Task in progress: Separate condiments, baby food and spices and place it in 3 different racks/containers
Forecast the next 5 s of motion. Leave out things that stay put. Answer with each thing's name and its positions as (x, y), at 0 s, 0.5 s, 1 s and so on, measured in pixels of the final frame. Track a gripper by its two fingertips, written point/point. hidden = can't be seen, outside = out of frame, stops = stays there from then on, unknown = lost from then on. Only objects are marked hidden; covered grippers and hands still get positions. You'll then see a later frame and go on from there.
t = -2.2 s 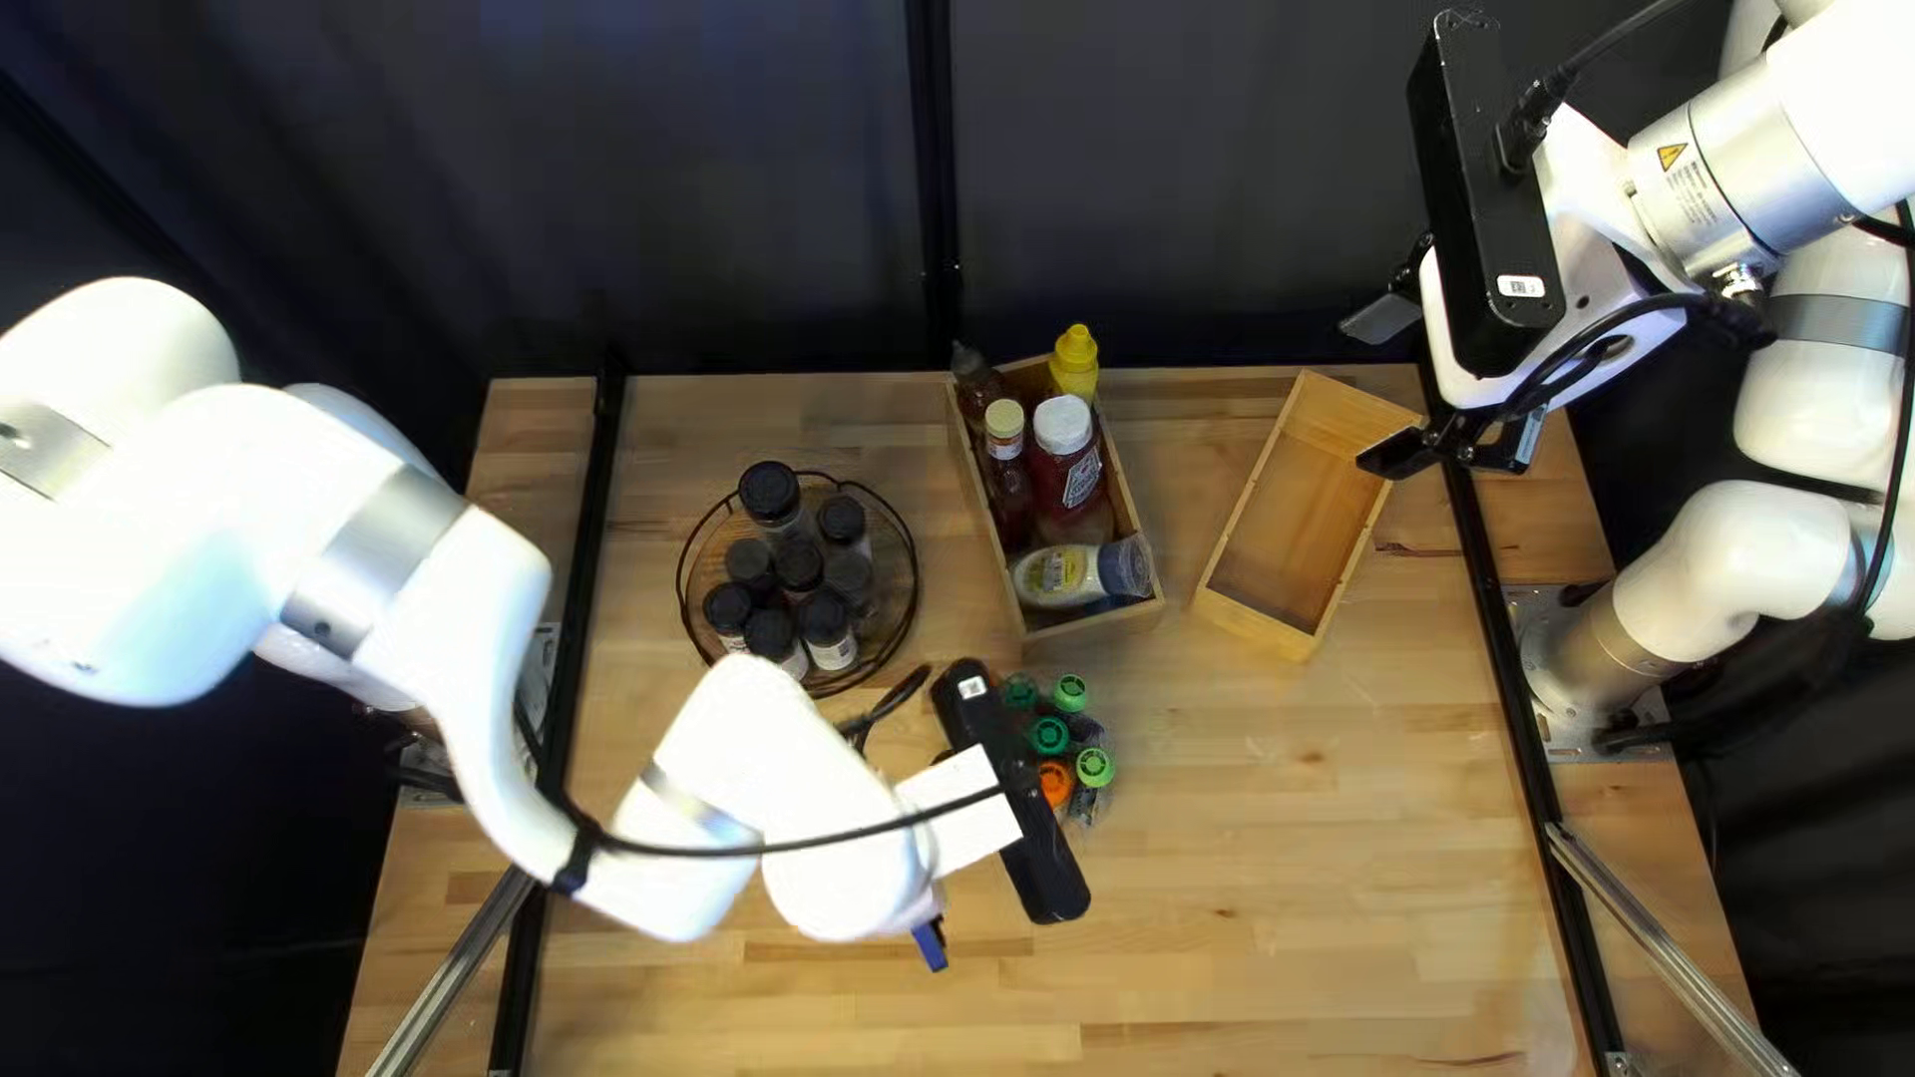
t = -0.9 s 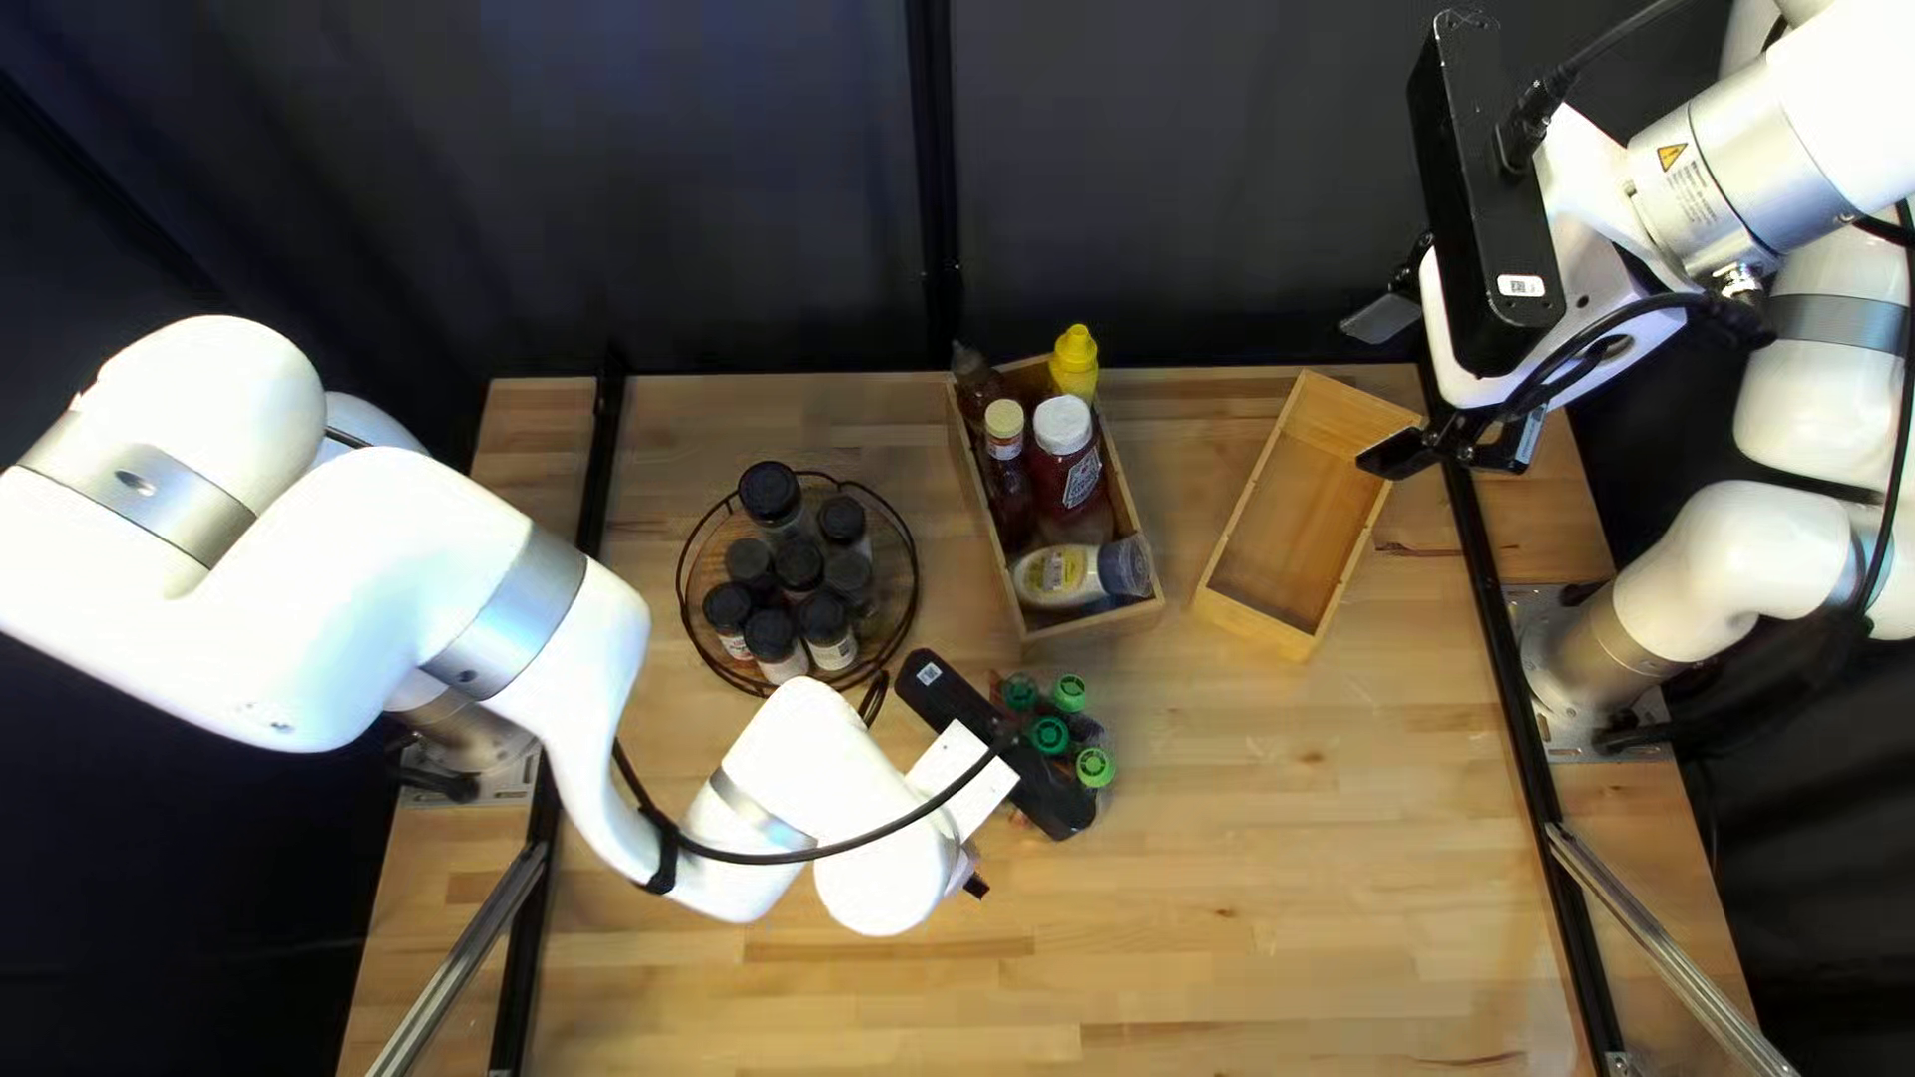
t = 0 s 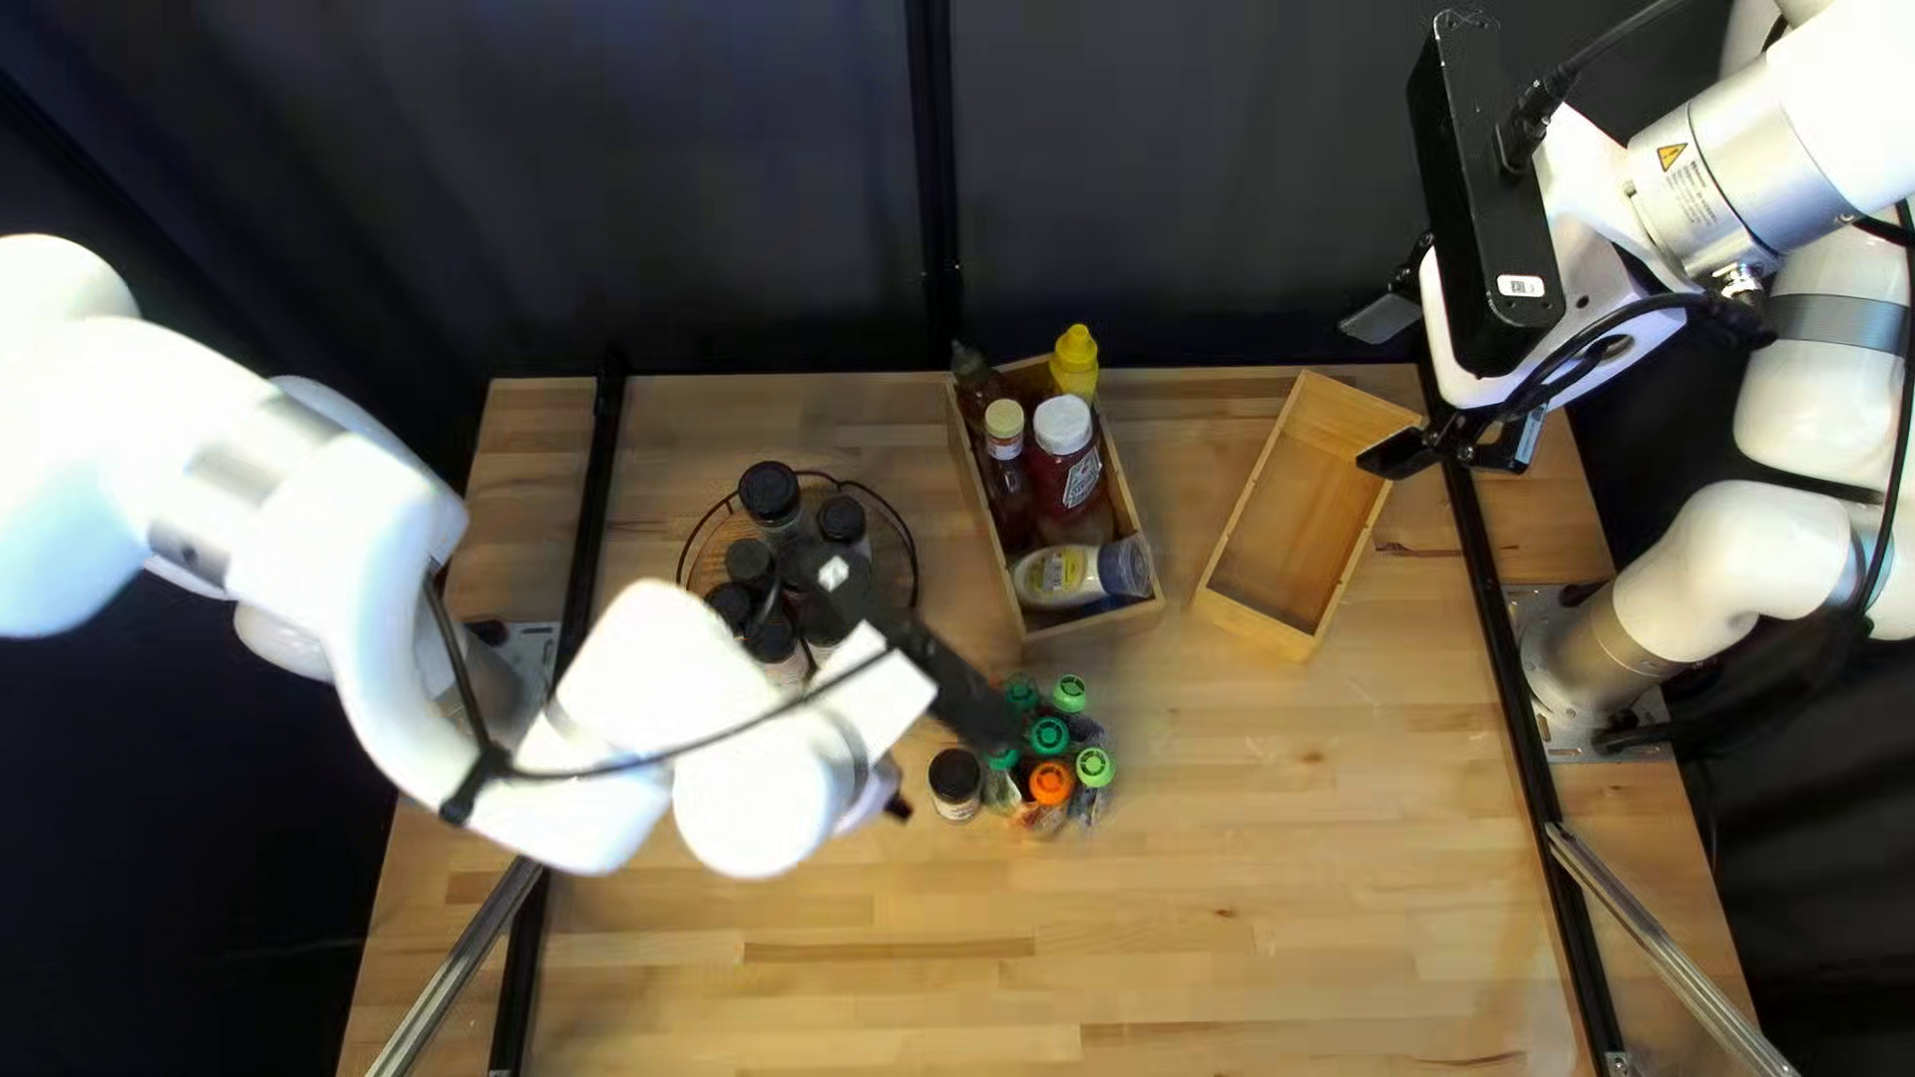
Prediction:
robot's left gripper: (844, 735)/(846, 736) (902, 559)/(907, 564) (898, 521)/(898, 521) (880, 530)/(882, 532) (864, 517)/(900, 552) (850, 504)/(920, 573) (856, 510)/(924, 585) (888, 615)/(907, 722) (915, 741)/(910, 854) (935, 724)/(939, 829) (946, 768)/(946, 768)

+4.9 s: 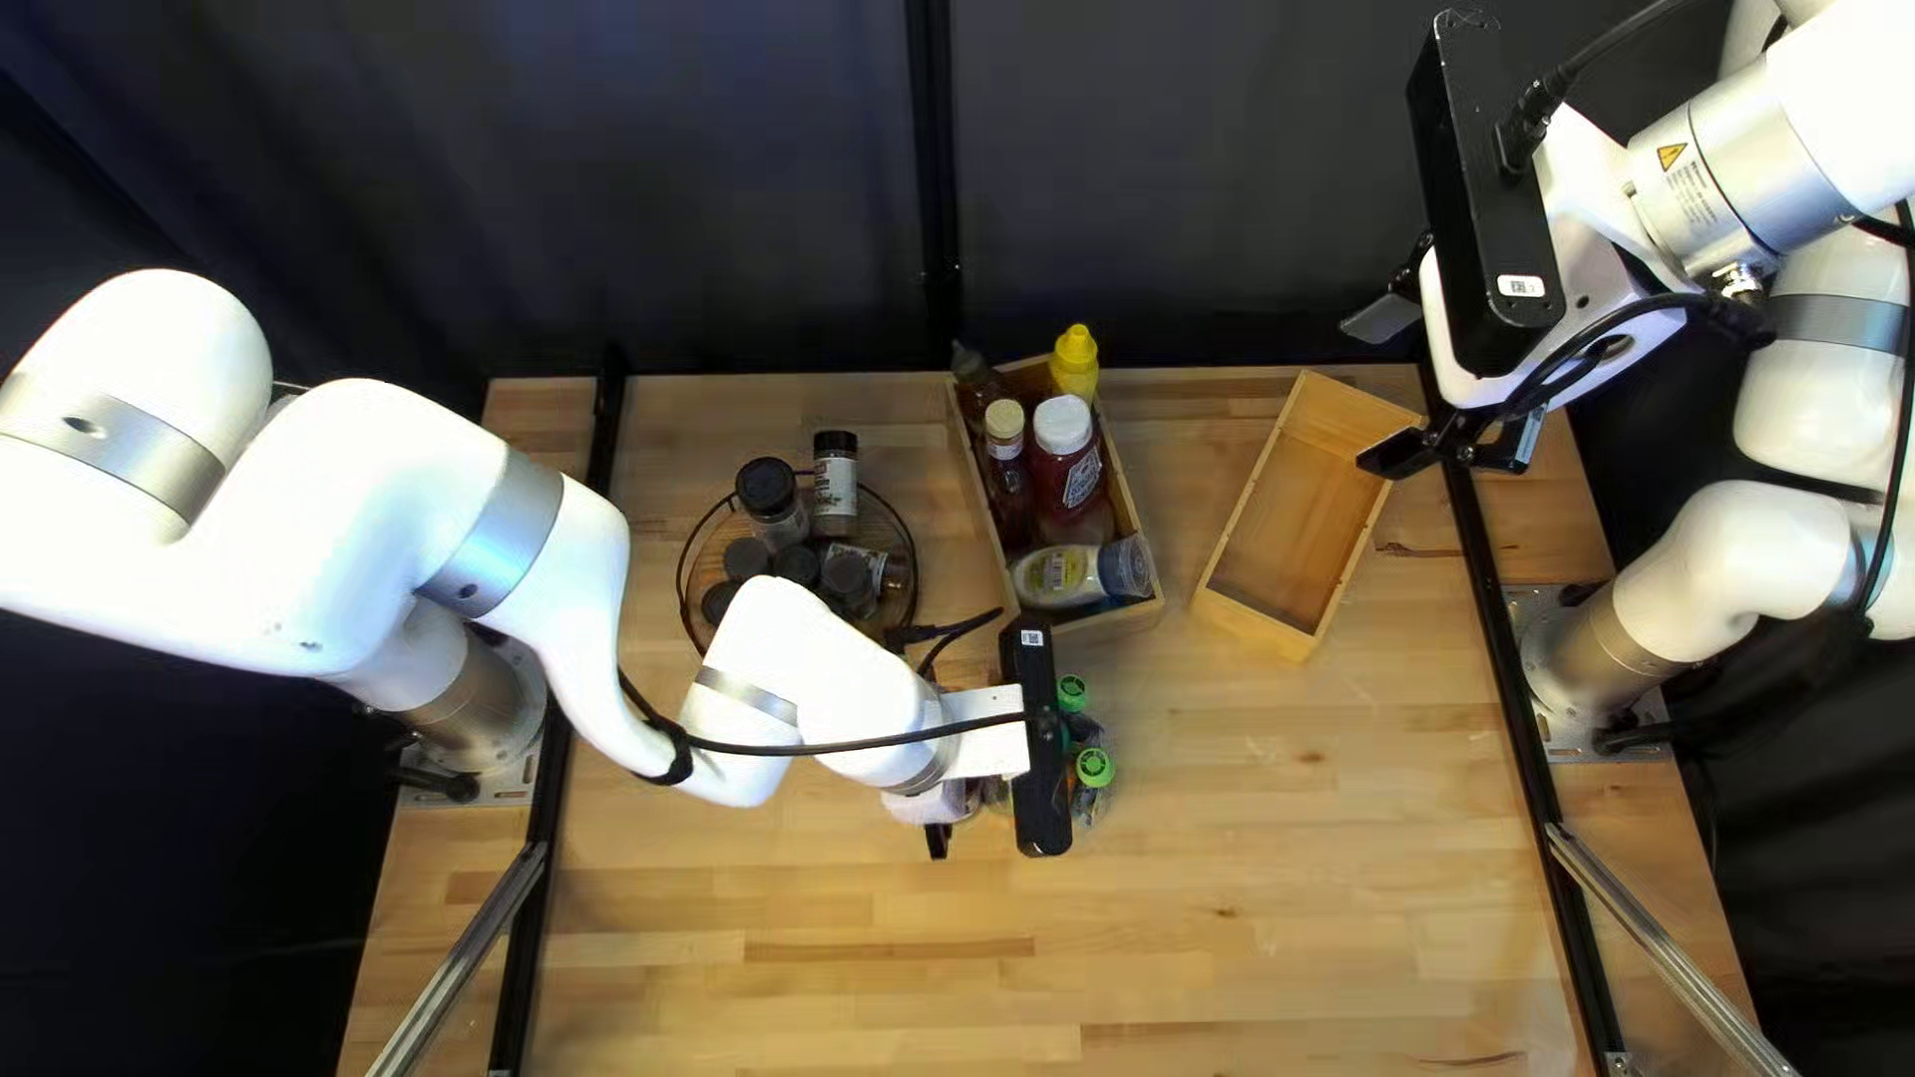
robot's left gripper: (946, 768)/(946, 768) (906, 778)/(906, 778) (748, 727)/(748, 727) (646, 588)/(646, 588) (667, 535)/(667, 535) (684, 533)/(684, 533) (697, 536)/(697, 536) (695, 492)/(708, 581) (700, 491)/(711, 589) (750, 551)/(753, 663) (770, 637)/(762, 761)

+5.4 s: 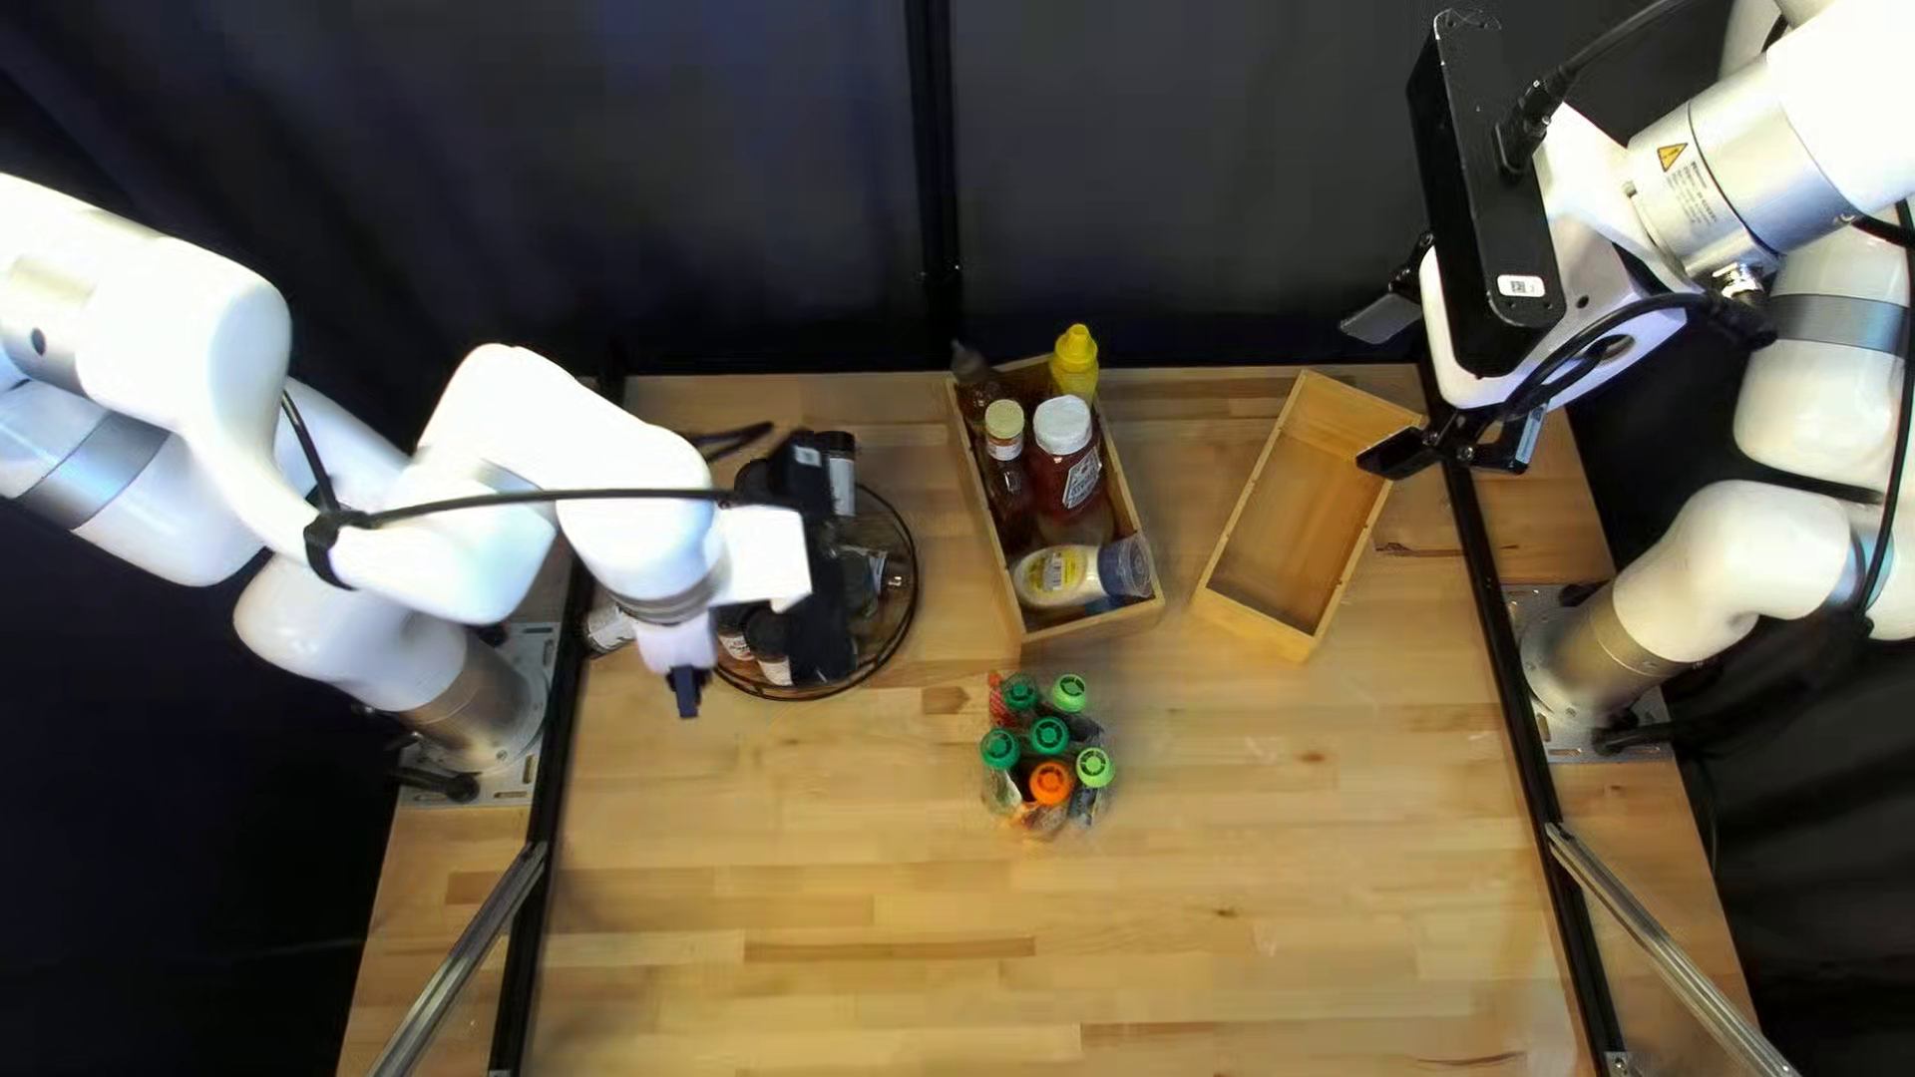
white-labelled spice jar: (628, 616) (627, 615) (625, 613) (625, 613) (625, 613) (627, 601) (660, 570) (716, 529) (773, 515) (794, 511) (793, 516)
robot's left gripper: (681, 566)/(693, 676) (629, 536)/(655, 629) (625, 540)/(646, 629) (629, 550)/(644, 637) (639, 580)/(646, 617) (646, 592)/(646, 592) (654, 551)/(654, 551) (734, 501)/(735, 504) (832, 485)/(833, 489) stops

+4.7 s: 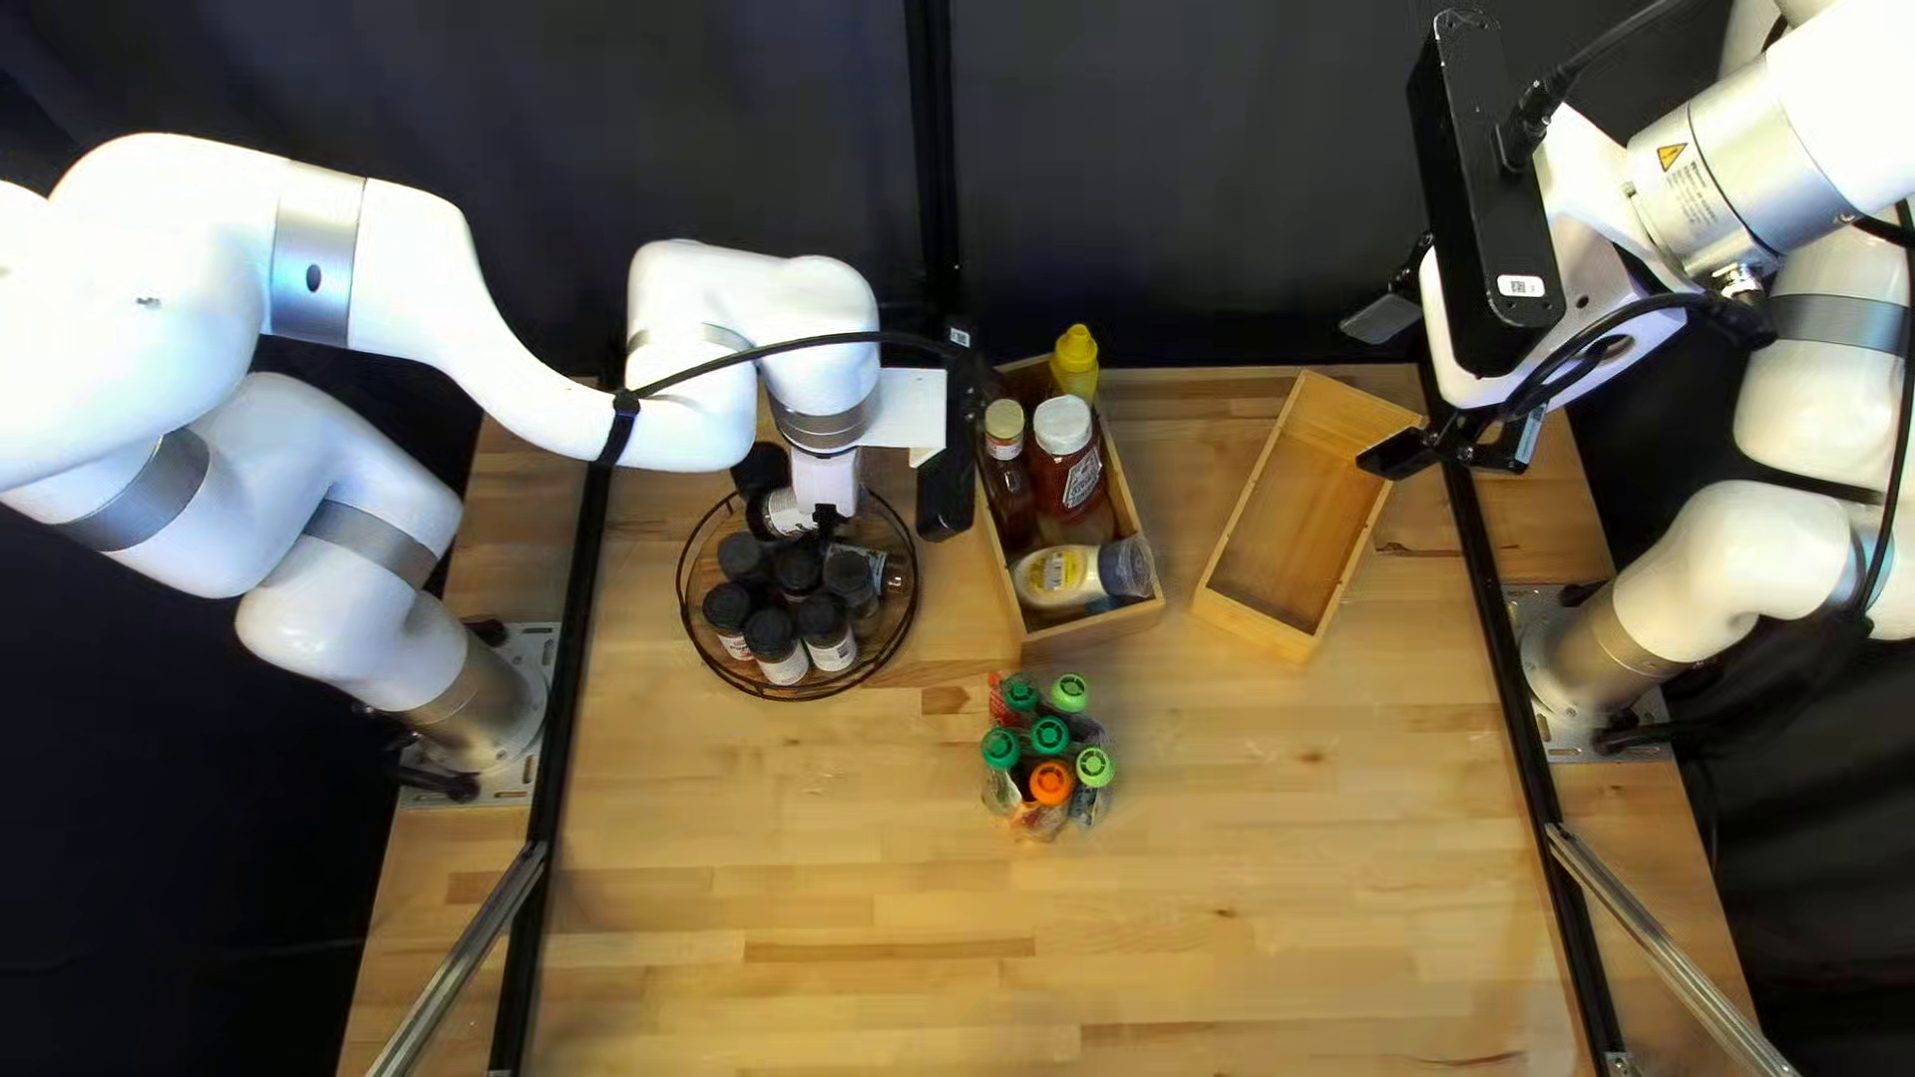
white-labelled spice jar: (793, 509) (795, 521) (847, 527) stops
robot's left gripper: (832, 487)/(832, 494) (832, 490)/(831, 515) (835, 475)/(832, 542) (838, 471)/(834, 551) (847, 475)/(844, 573) (765, 440)/(750, 553) (566, 264)/(560, 384) (544, 237)/(537, 361) stops
robot's right gripper: (1380, 457)/(1361, 328) (1380, 457)/(1361, 328) (1380, 457)/(1361, 328) (1380, 457)/(1361, 328) (1380, 457)/(1361, 328) (1380, 457)/(1361, 328) (1380, 457)/(1361, 328) (1380, 457)/(1361, 328) (1370, 467)/(1352, 335) (1235, 625)/(1232, 479) (1128, 797)/(1112, 667)

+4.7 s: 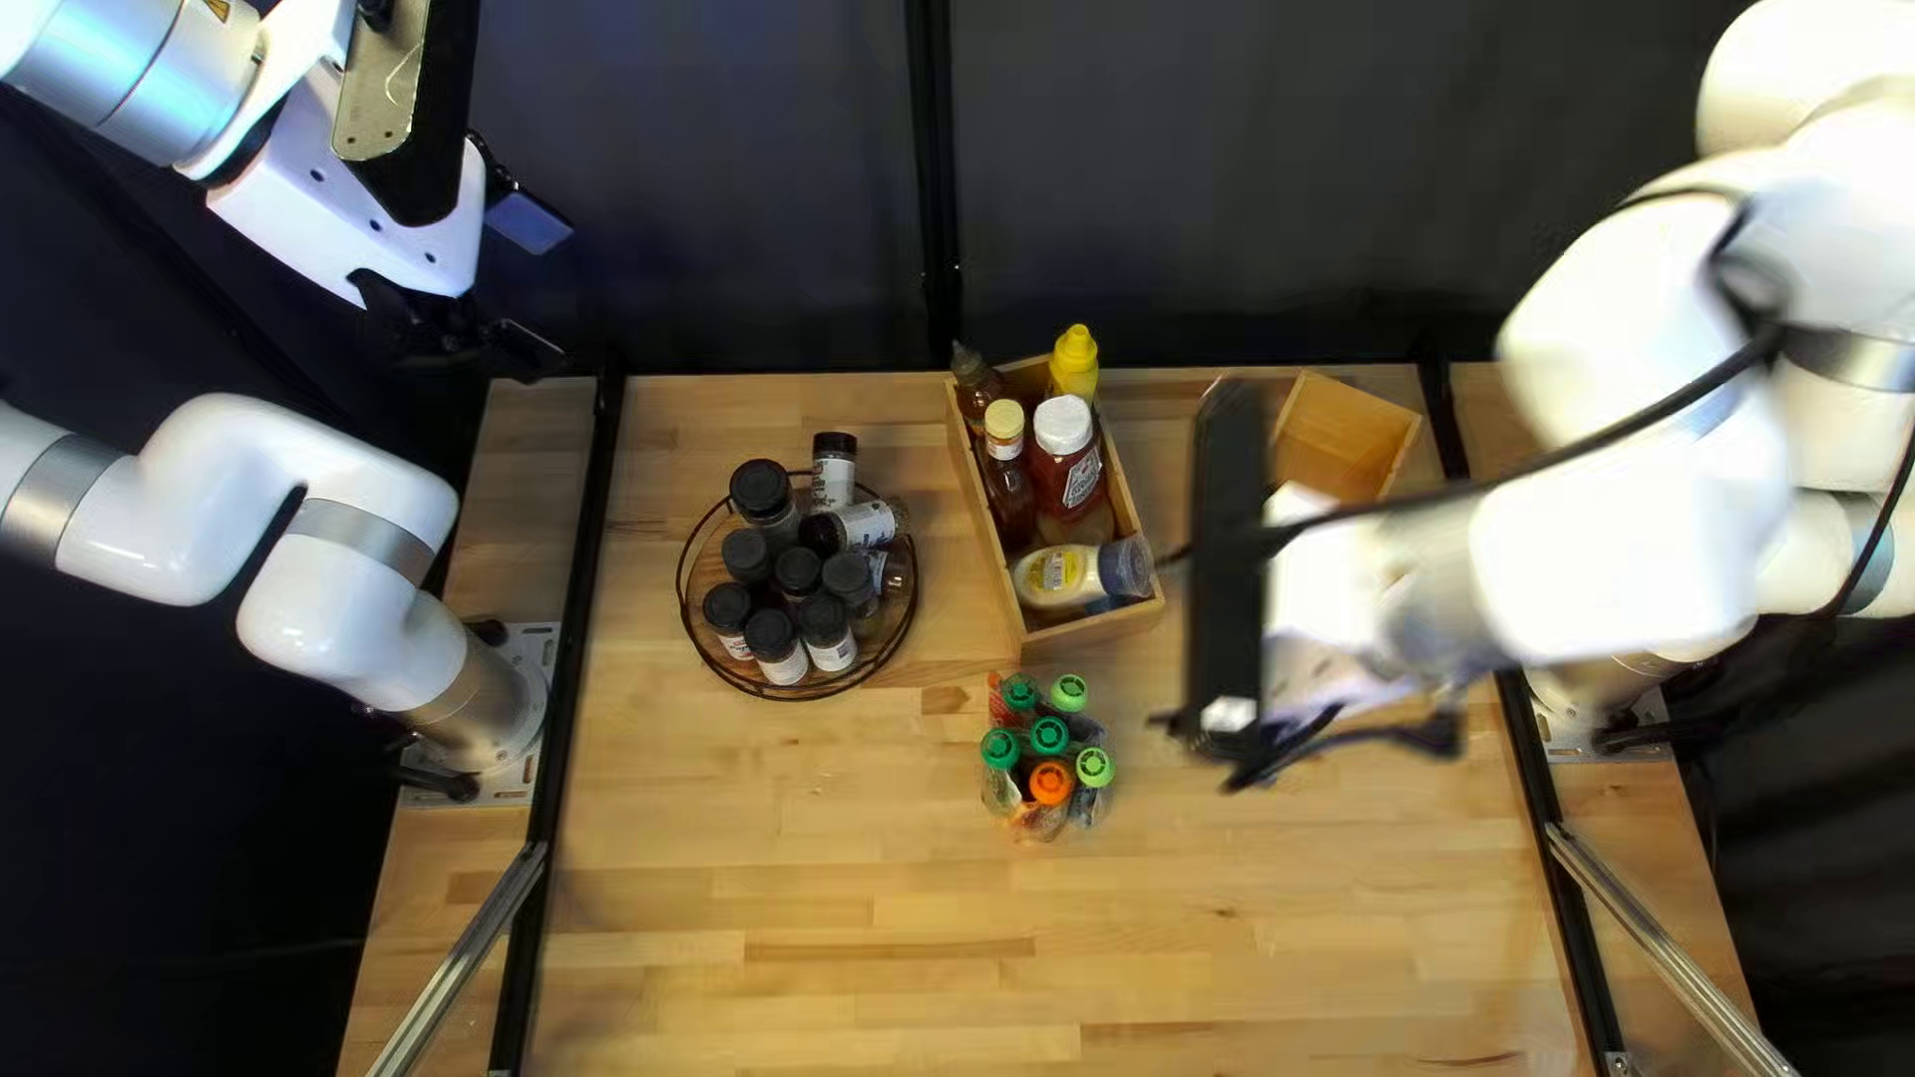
lime-capped baby food pouch: (1089, 790) hidden (1089, 790) (1089, 790) hidden hidden (1179, 712) (1251, 594) (1297, 525) (1314, 496) hidden
robot's right gripper: (1173, 706)/(1176, 563) (1142, 822)/(1111, 700) (1138, 845)/(1115, 730) (1111, 839)/(1103, 729) (1091, 775)/(1091, 775) (1115, 767)/(1115, 767) (1175, 690)/(1175, 690) (1263, 565)/(1263, 565) (1303, 496)/(1303, 496) (1329, 462)/(1329, 462) (1324, 469)/(1335, 446)

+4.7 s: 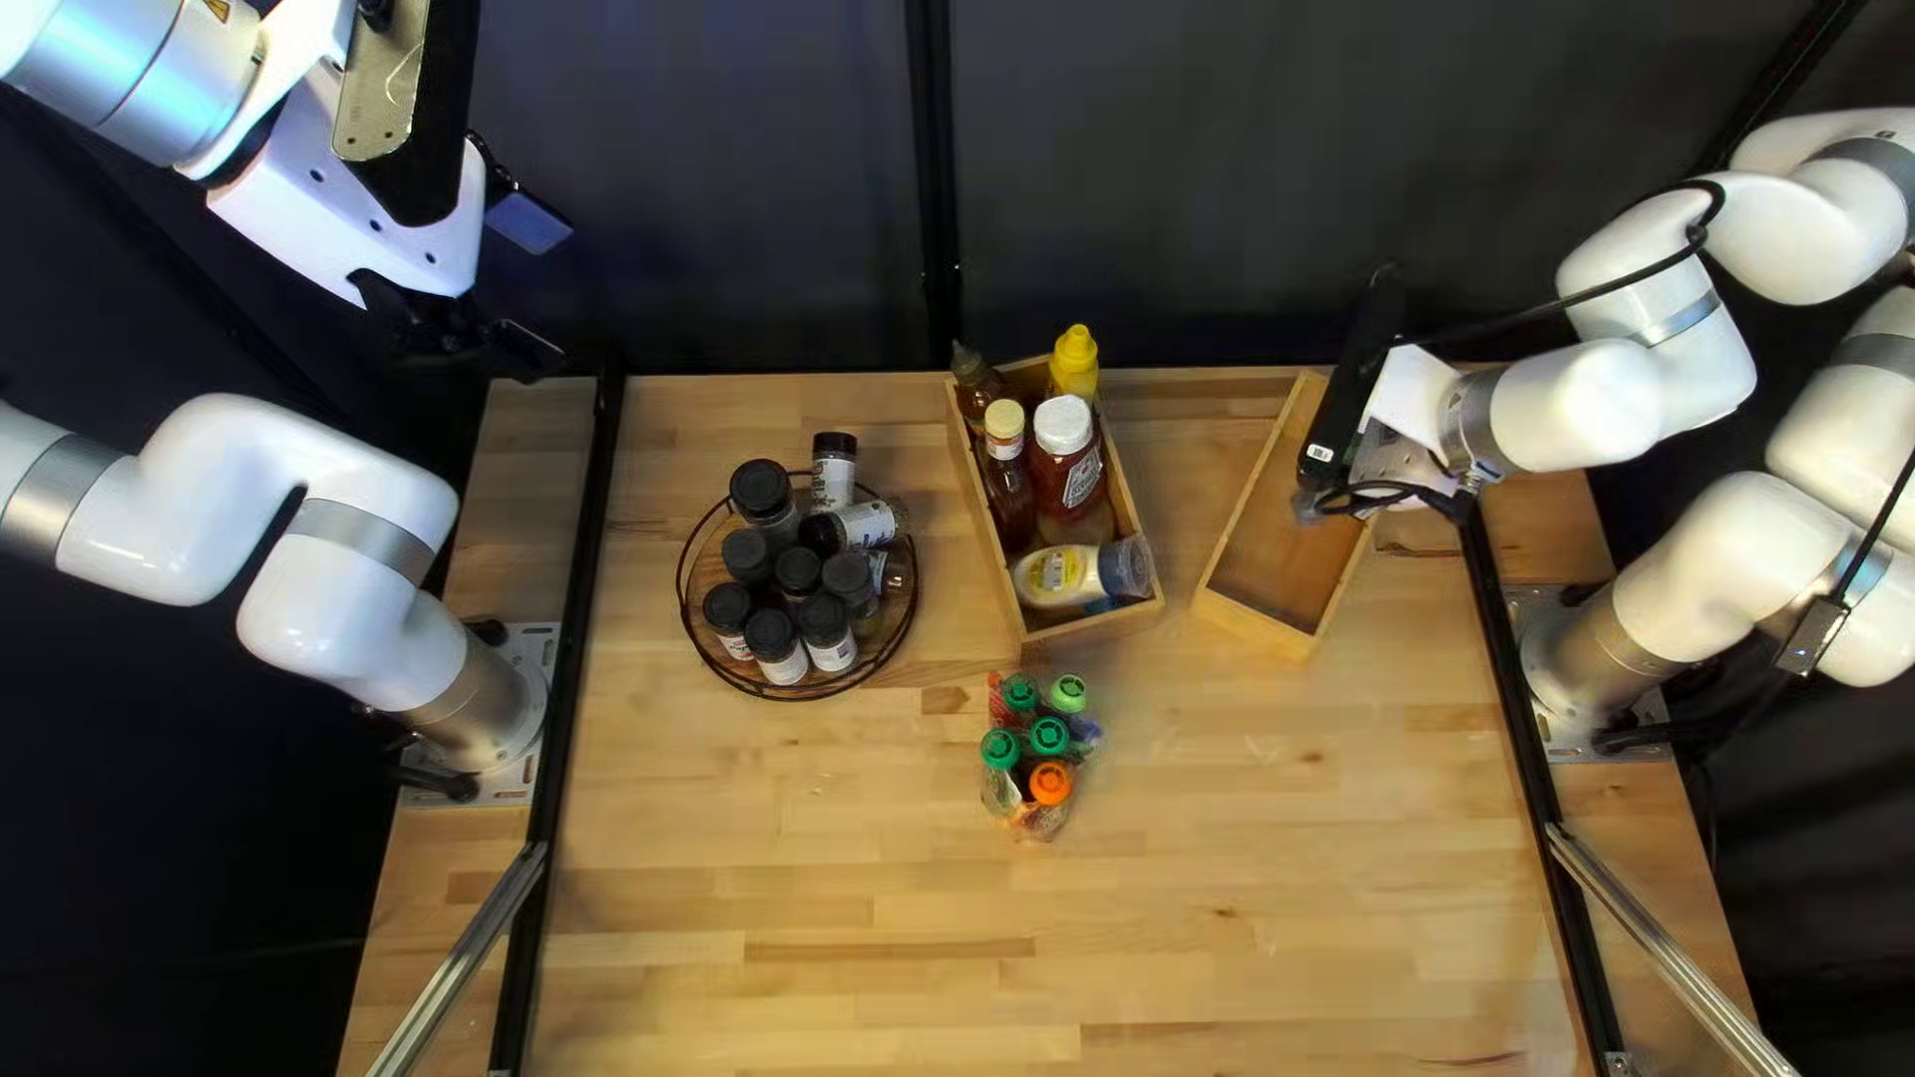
green-capped purple baby food pouch: (1071, 712) (1071, 712) (1071, 712) (1071, 712) (1071, 712) (1071, 712) (1071, 712) (1088, 701) (1172, 639) (1259, 574) (1291, 556)
robot's right gripper: (1334, 456)/(1334, 456) (1314, 492)/(1344, 427) (1292, 528)/(1327, 440) (1184, 657)/(1190, 552) (1122, 702)/(1105, 605) (1089, 729)/(1068, 638) (1067, 690)/(1067, 689) (1095, 669)/(1095, 669) (1196, 577)/(1196, 577) (1292, 531)/(1292, 531) (1320, 537)/(1320, 537)

